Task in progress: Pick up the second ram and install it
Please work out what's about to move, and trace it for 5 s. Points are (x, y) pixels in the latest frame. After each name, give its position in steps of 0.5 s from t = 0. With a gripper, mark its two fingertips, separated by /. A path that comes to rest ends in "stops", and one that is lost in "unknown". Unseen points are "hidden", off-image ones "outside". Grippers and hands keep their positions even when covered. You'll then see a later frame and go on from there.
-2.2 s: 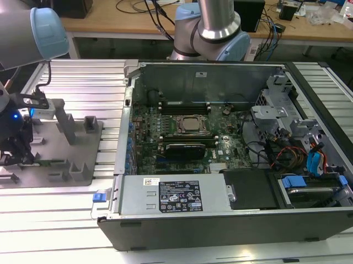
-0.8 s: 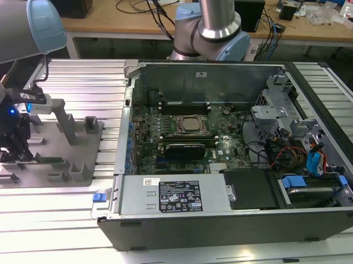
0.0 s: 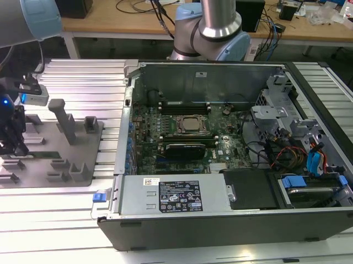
green RAM stick: (29, 155) (27, 153) (25, 150) (22, 147) (20, 144) (17, 141) (12, 133) (7, 126) (2, 119) (0, 108) (0, 97)
gripper: (25, 162)/(25, 162) (23, 159)/(23, 159) (21, 157)/(21, 157) (19, 154)/(19, 154) (17, 152)/(17, 152) (14, 148)/(14, 148) (11, 144)/(11, 144) (7, 138)/(7, 138) (0, 129)/(0, 129) outside outside

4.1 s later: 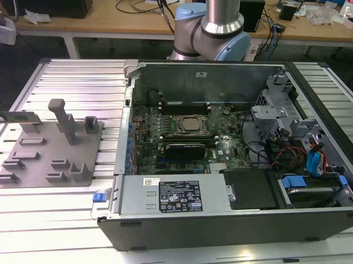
green RAM stick: (1, 117) (0, 106) (0, 94) (0, 83) (0, 81) (0, 81) (0, 81) (4, 81) (15, 81) (26, 81) (37, 81)
gripper: outside outside outside outside outside outside outside outside (8, 90)/(8, 90) (22, 90)/(22, 90) (37, 90)/(37, 90)

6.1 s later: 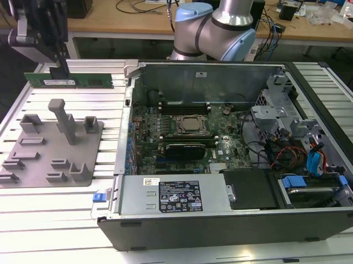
green RAM stick: (69, 80) (80, 80) (95, 80) (113, 80) (134, 81) (150, 82) (164, 83) (176, 86) (182, 90) (184, 92) (185, 94)
gripper: (66, 89)/(66, 89) (75, 89)/(75, 89) (87, 89)/(87, 89) (109, 89)/(109, 89) (125, 89)/(125, 89) (145, 89)/(145, 89) (157, 90)/(157, 90) (170, 93)/(170, 93) (174, 96)/(174, 96) (177, 98)/(177, 98) (177, 101)/(177, 101)

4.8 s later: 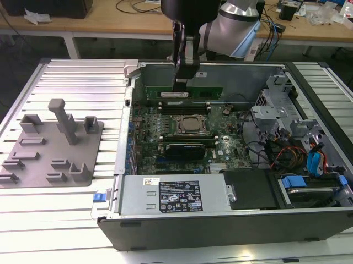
green RAM stick: (184, 93) (185, 96) (187, 98) (190, 98) (193, 101) (194, 103) (194, 104) (195, 106) stops
gripper: (177, 99)/(177, 99) (178, 104)/(178, 104) (180, 105)/(180, 105) (183, 105)/(183, 105) (187, 107)/(187, 107) (187, 109)/(187, 109) (188, 110)/(188, 110) (188, 111)/(188, 111) stops

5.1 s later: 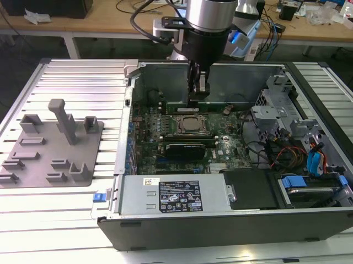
green RAM stick: (195, 108) (195, 109) (195, 110) (194, 111) (194, 113) (194, 113) (194, 115) (194, 116) (194, 118) (193, 120) (193, 122)
gripper: (189, 113)/(189, 113) (189, 115)/(189, 115) (188, 117)/(188, 117) (188, 117)/(188, 117) (188, 117)/(188, 117) (188, 118)/(188, 118) (188, 119)/(188, 119) (187, 121)/(187, 121) (187, 123)/(187, 123) (187, 126)/(187, 126) (187, 126)/(187, 126)

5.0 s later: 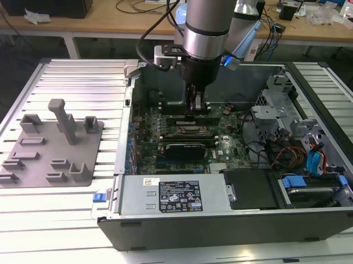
green RAM stick: (193, 122) (193, 123) (193, 125) (193, 126) (193, 127) (192, 128) (192, 130) stops
gripper: (187, 126)/(187, 126) (187, 127)/(187, 127) (187, 128)/(187, 128) (187, 130)/(187, 130) (187, 131)/(187, 131) (187, 132)/(187, 132) (186, 134)/(186, 134) (186, 135)/(186, 135) stops

